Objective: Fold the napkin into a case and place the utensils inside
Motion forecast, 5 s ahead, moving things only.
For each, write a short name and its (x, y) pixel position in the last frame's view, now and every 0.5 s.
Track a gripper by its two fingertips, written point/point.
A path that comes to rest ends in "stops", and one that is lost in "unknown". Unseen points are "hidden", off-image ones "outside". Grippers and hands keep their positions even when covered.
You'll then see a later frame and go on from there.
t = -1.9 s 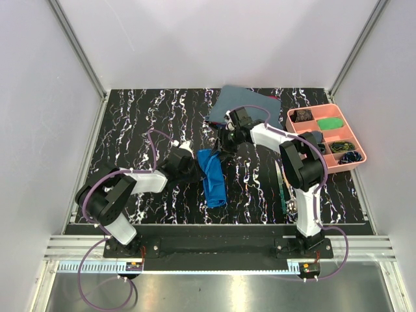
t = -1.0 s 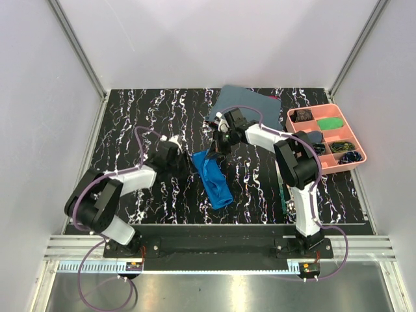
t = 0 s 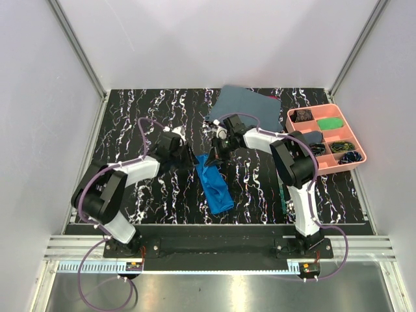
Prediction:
robot's left gripper: (194, 163)/(198, 162) (198, 163)/(201, 163) (198, 163)/(201, 163) (199, 163)/(201, 162) (198, 163)/(201, 162) (200, 161)/(204, 162) (202, 164)/(207, 165) (202, 162)/(203, 163) (203, 160)/(203, 160) (203, 161)/(203, 161) (200, 163)/(200, 163)
robot's right gripper: (206, 166)/(206, 166) (206, 165)/(207, 165) (205, 159)/(207, 160) (206, 159)/(208, 160) (208, 157)/(209, 158) (211, 160)/(211, 160) (212, 158)/(212, 158) (212, 159)/(212, 159) (212, 161)/(212, 161) (204, 166)/(204, 166) (203, 163)/(205, 164)

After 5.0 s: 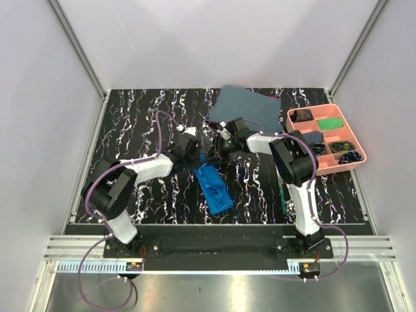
robot's right gripper: (203, 163)/(205, 164) (206, 159)/(208, 162) (207, 160)/(207, 160) (204, 163)/(204, 163) (199, 167)/(199, 167) (199, 169)/(199, 169) (195, 167)/(196, 168) (200, 167)/(203, 169) (203, 169)/(206, 171) (204, 164)/(205, 165) (196, 168)/(196, 168)

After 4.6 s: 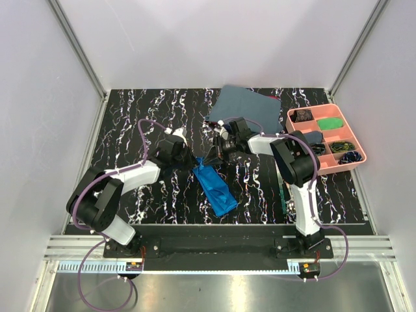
robot's left gripper: (199, 163)/(199, 163) (198, 164)/(198, 164) (195, 165)/(195, 165) (195, 168)/(195, 168) (194, 168)/(194, 168) stops
robot's right gripper: (203, 164)/(203, 164) (195, 168)/(195, 168) (199, 166)/(201, 169) (204, 163)/(205, 164) (202, 166)/(202, 166) (194, 169)/(194, 169) (190, 172)/(190, 172) (190, 175)/(190, 175) (197, 172)/(197, 172) (196, 172)/(196, 172) (188, 177)/(188, 177)

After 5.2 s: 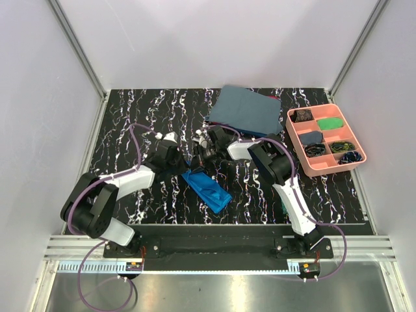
robot's left gripper: (190, 167)/(190, 167) (185, 170)/(190, 168) (173, 164)/(175, 163) (174, 173)/(175, 172) (177, 168)/(178, 168) (180, 167)/(180, 167) (182, 167)/(184, 166) (184, 166)/(186, 166) (186, 164)/(186, 163) (190, 168)/(190, 168) (193, 169)/(193, 169)
robot's right gripper: (186, 175)/(186, 175) (187, 174)/(187, 174) (187, 174)/(188, 174) (192, 171)/(193, 171) (193, 170)/(194, 171) (186, 170)/(186, 170) (189, 172)/(190, 172) (192, 172)/(193, 172) (193, 165)/(197, 169) stops

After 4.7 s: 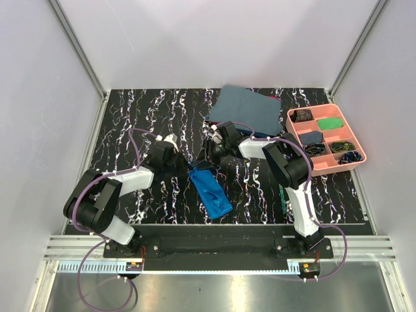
robot's right gripper: (193, 166)/(197, 169) (195, 170)/(196, 170) (199, 174)/(199, 174) (199, 173)/(199, 173) (198, 173)/(198, 173) (193, 171)/(194, 171) (199, 168)/(201, 170) (200, 169)/(201, 169) (195, 172)/(195, 172) (191, 174)/(191, 174) (189, 176)/(190, 176)

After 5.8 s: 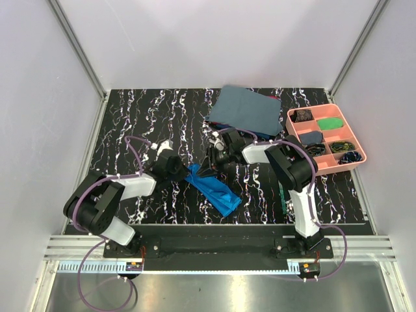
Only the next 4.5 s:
robot's left gripper: (189, 171)/(189, 171) (188, 171)/(188, 171) (190, 170)/(190, 170) (190, 170)/(190, 170) (191, 167)/(191, 167) (191, 160)/(191, 160) (196, 157)/(196, 157) (198, 159)/(198, 159) (197, 160)/(200, 159) (191, 159)/(199, 157)
robot's right gripper: (197, 175)/(200, 176) (198, 170)/(198, 170) (193, 176)/(193, 176) (188, 176)/(188, 176) (188, 174)/(188, 174) (187, 167)/(188, 168) (193, 166)/(193, 166) (199, 169)/(199, 169) (210, 170)/(210, 170) (218, 172)/(219, 173)

